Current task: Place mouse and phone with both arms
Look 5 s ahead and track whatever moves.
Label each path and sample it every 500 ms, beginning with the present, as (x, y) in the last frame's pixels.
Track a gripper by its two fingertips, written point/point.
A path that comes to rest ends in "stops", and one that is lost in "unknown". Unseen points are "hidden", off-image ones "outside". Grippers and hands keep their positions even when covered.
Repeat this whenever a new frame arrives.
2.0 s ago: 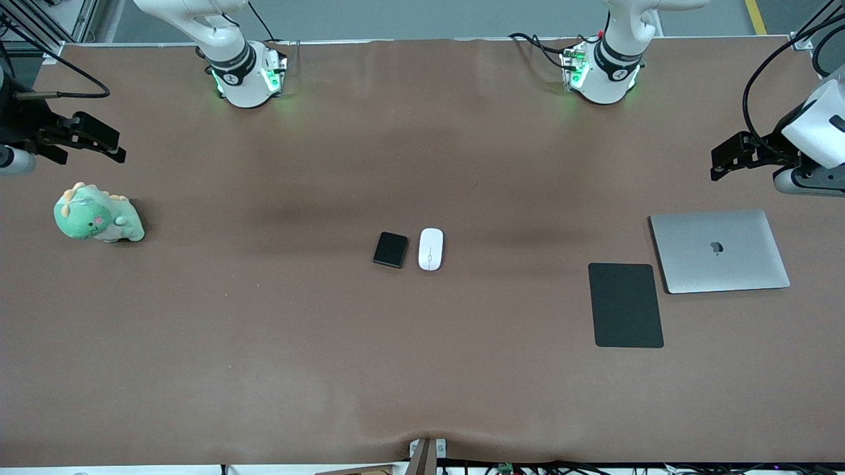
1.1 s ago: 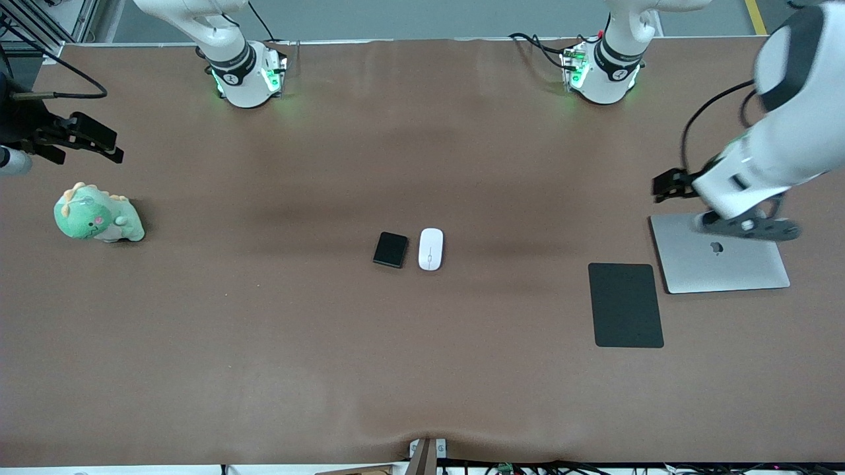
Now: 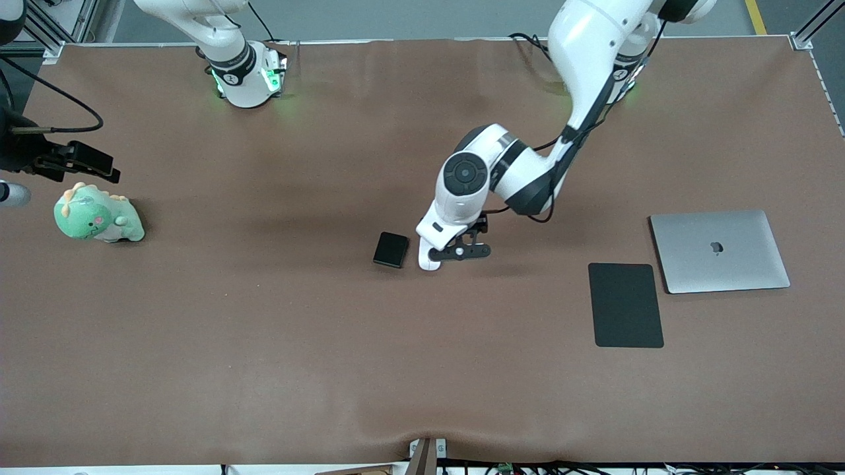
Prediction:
white computer mouse: (430, 248) (430, 248) (434, 250) (437, 252) hidden (647, 314) (635, 320) stops
small black phone: (391, 249) (391, 249) (391, 249) (391, 249) (391, 249) (391, 249) (391, 249) (391, 249) (391, 249) (391, 249) (372, 245)
robot's left gripper: (432, 235)/(469, 233) (418, 248)/(452, 246) (415, 246)/(448, 245) (427, 254)/(449, 252) (520, 295)/(545, 293) (627, 313)/(652, 315) (624, 318)/(648, 321) (614, 320)/(645, 324) (641, 317)/(685, 323) (671, 270)/(723, 273) (700, 199)/(754, 203)
robot's right gripper: (66, 177)/(117, 178) (63, 183)/(112, 187) (95, 197)/(140, 200) (142, 205)/(184, 204) (213, 212)/(253, 208) (298, 211)/(336, 209) (340, 238)/(374, 241) (363, 245)/(395, 250) (374, 247)/(406, 252) (376, 249)/(404, 254) (366, 245)/(393, 250)

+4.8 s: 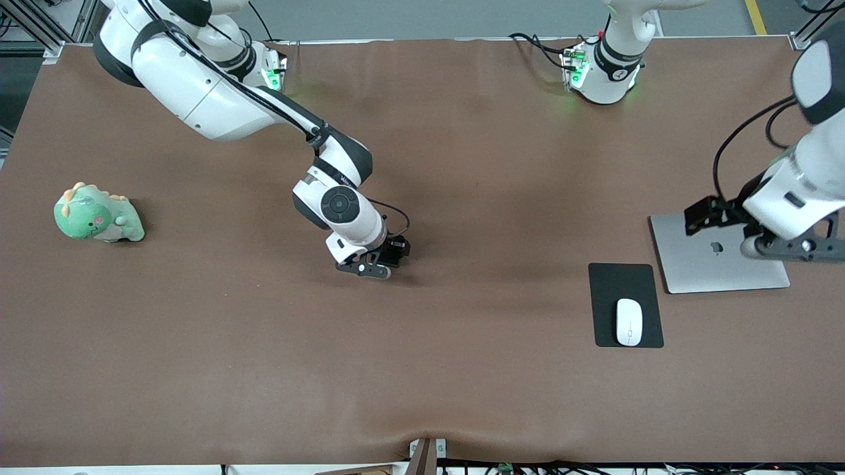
small black phone: (389, 249) (346, 237) (274, 228) (220, 222) stops
robot's left gripper: (689, 231)/(743, 234) (714, 173)/(768, 178) (715, 167)/(770, 171) (719, 172)/(774, 176) stops
robot's right gripper: (375, 249)/(401, 253) (340, 238)/(369, 243) (254, 232)/(286, 233) (198, 228)/(227, 225) (198, 222)/(225, 220) (198, 221)/(223, 220) (190, 219)/(221, 217) (137, 225)/(175, 220) (79, 253)/(126, 246) (25, 220)/(81, 215) (23, 163)/(79, 160)

